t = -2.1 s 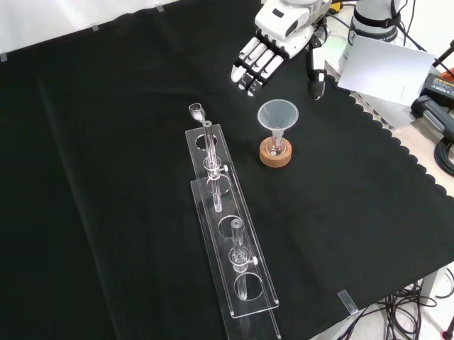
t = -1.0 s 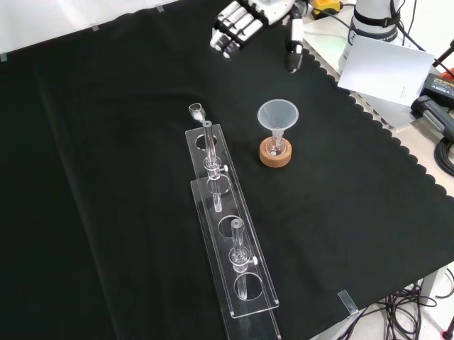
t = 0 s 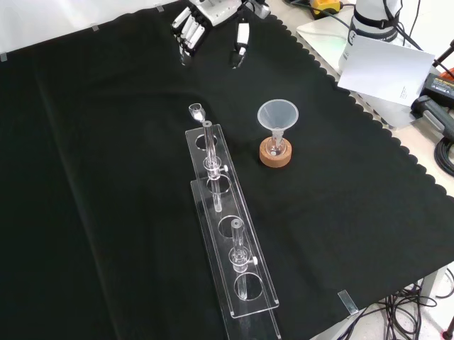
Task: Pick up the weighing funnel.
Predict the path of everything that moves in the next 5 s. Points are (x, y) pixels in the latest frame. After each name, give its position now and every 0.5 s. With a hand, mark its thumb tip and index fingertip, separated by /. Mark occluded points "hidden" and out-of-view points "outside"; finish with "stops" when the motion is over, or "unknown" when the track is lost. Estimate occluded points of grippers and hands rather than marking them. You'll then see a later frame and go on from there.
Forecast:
white and black robot hand: (234, 67)/(185, 64) (224, 76)/(191, 73) (214, 88)/(180, 89) (204, 100)/(170, 105) (212, 97)/(175, 103) (217, 101)/(179, 106) (216, 107)/(180, 112) (215, 111)/(181, 117) (214, 113)/(179, 119) (212, 114)/(180, 120) (211, 114)/(183, 119)

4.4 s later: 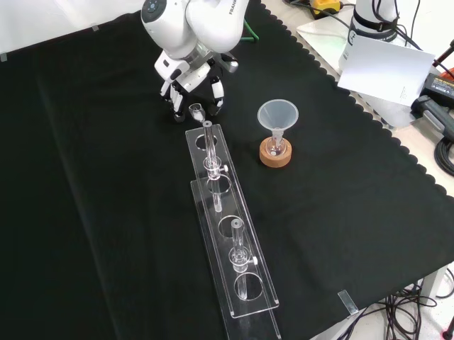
small glass weighing funnel: (198, 114) (199, 114) (199, 114) (199, 114) (200, 114) (201, 115) (199, 115) (196, 113) (196, 111) (200, 107) (202, 101)
white and black robot hand: (212, 114)/(179, 120) (211, 114)/(183, 119) (210, 113)/(186, 117) (210, 115)/(187, 117) (211, 117)/(188, 117) (210, 117)/(190, 117) (209, 118)/(189, 116) (207, 115)/(187, 114) (208, 113)/(187, 111) (211, 108)/(189, 106) (214, 102)/(192, 100)

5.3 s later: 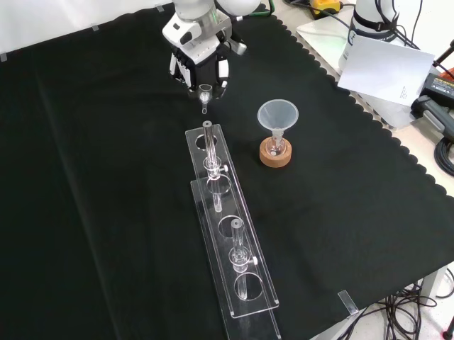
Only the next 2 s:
small glass weighing funnel: (205, 96) (211, 88) (216, 80) (222, 72) (226, 67)
white and black robot hand: (216, 97)/(194, 96) (222, 88)/(199, 86) (227, 80)/(204, 79) (233, 72)/(209, 71) (236, 67)/(212, 66)

